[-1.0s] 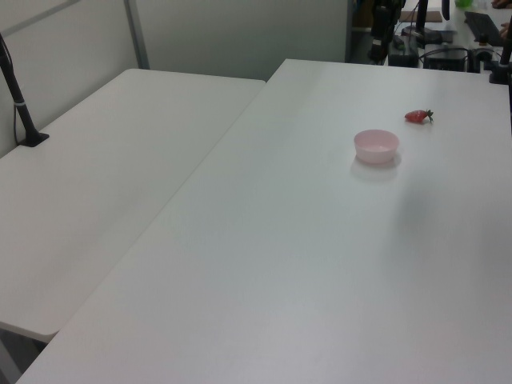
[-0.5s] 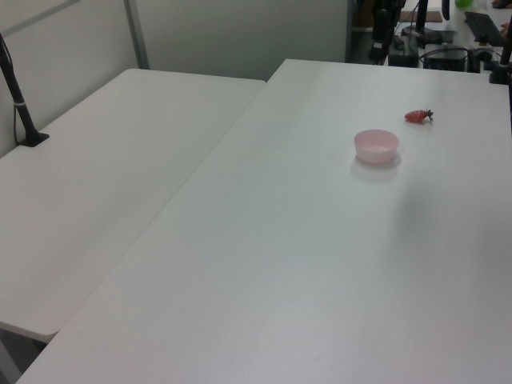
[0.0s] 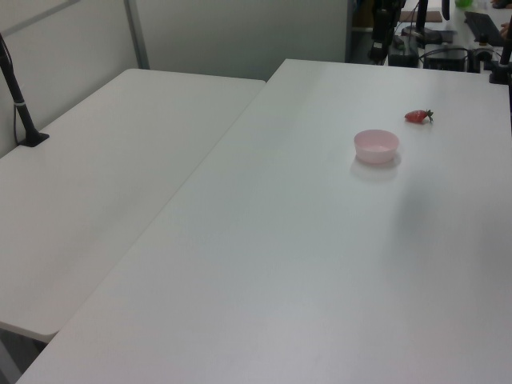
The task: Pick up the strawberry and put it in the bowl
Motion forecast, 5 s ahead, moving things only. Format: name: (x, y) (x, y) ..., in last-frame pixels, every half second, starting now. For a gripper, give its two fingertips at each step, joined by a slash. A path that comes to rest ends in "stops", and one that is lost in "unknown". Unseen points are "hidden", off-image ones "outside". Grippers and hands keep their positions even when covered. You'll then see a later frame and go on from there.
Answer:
red strawberry: (418, 117) (418, 117) (418, 117) (418, 117) (418, 117) (418, 117) (418, 117) (418, 117) (414, 116) (398, 108) (382, 126)
gripper: (386, 46)/(377, 59) (386, 46)/(377, 59) (387, 46)/(379, 60) (410, 29)/(408, 44) (438, 53)/(433, 70) (434, 90)/(427, 106) (429, 100)/(420, 115) (421, 113)/(413, 125) (414, 116)/(410, 123) (399, 107)/(395, 113) (376, 128)/(371, 135)

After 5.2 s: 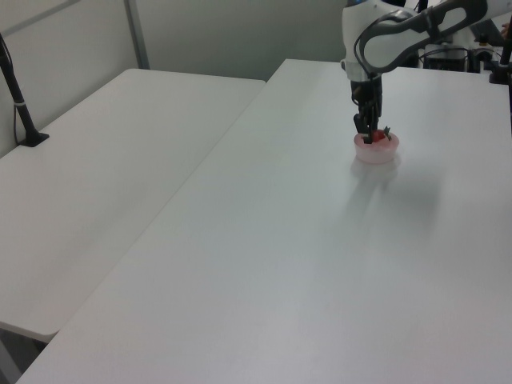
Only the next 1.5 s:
red strawberry: (376, 135) (375, 149) stops
gripper: (374, 136)/(369, 143) (374, 127)/(363, 141) (384, 78)/(373, 93) (401, 54)/(386, 70)

